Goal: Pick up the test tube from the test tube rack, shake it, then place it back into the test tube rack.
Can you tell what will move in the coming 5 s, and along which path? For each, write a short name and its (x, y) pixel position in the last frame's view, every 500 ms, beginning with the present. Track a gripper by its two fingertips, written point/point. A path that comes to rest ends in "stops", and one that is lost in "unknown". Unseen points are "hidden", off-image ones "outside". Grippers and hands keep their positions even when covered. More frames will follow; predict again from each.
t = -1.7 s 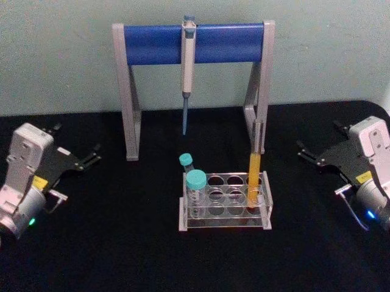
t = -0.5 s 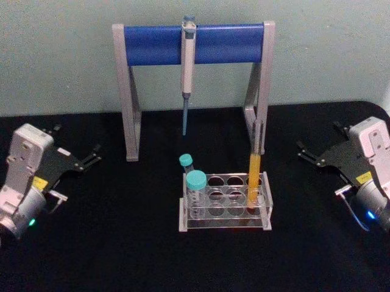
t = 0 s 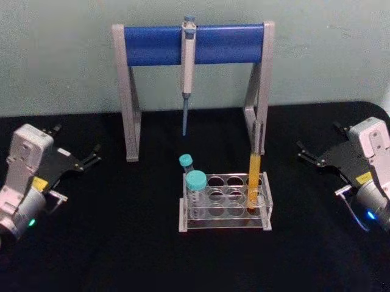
robot's right gripper: (303, 148)/(338, 129) (299, 148)/(334, 128) (305, 164)/(339, 146) (281, 174)/(314, 155) (255, 176)/(286, 156) (247, 172)/(276, 154) (241, 169)/(271, 152) (241, 169)/(270, 151) (241, 168)/(270, 151) (247, 164)/(263, 154) (253, 162)/(260, 157)

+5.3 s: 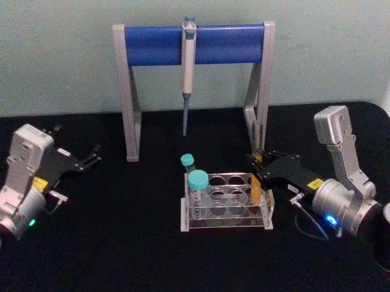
glass test tube with orange liquid: (257, 163) (256, 165) (256, 162) (257, 153) (257, 142) (261, 131) (257, 129) (254, 127) (245, 117) (263, 109) (273, 117)
robot's right gripper: (253, 162)/(260, 157) (252, 161)/(259, 157) (252, 159)/(259, 154) (252, 149)/(259, 145) (251, 138)/(258, 133) (256, 131)/(263, 125) (258, 130)/(265, 124) (251, 129)/(259, 124) (237, 118)/(244, 113) (259, 106)/(267, 102) (268, 119)/(275, 113)

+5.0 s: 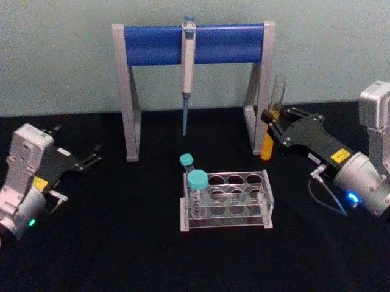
glass test tube with orange liquid: (273, 117) (243, 137) (228, 122) (255, 118) (264, 125) (242, 130) (230, 123) (252, 117) (262, 118) (264, 124) (263, 133)
robot's right gripper: (268, 119)/(275, 113) (237, 136)/(244, 130) (223, 119)/(231, 114) (252, 111)/(259, 106) (265, 124)/(273, 119) (232, 135)/(239, 129) (220, 118)/(227, 112) (250, 111)/(257, 106) (257, 120)/(265, 115) (259, 124)/(267, 118) (260, 134)/(268, 128)

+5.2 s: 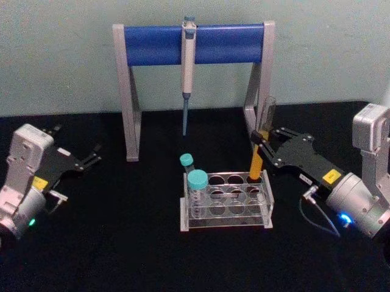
glass test tube with orange liquid: (262, 137) (263, 142) (264, 146) (263, 148) (261, 150) (261, 152) (261, 155) (260, 158) (259, 160) (258, 163) (257, 165)
robot's right gripper: (257, 138)/(265, 133) (259, 141)/(266, 135) (260, 143)/(267, 137) (258, 145)/(266, 139) (256, 147)/(263, 142) (256, 152)/(263, 147) (256, 155)/(263, 150) (255, 157)/(262, 152) (254, 160)/(261, 155) (253, 164)/(260, 158) (253, 165)/(260, 160)

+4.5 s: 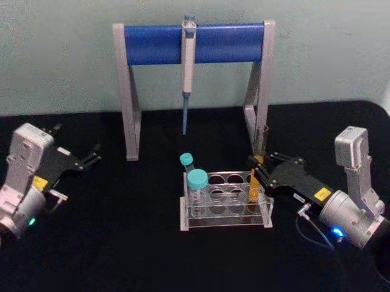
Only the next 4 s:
robot's right gripper: (253, 164)/(260, 158) (253, 165)/(260, 160) (253, 165)/(259, 160) (246, 169)/(264, 155) (242, 173)/(269, 151) (246, 157)/(275, 136) (264, 144)/(296, 126) (281, 138)/(316, 125) (281, 145)/(316, 132)

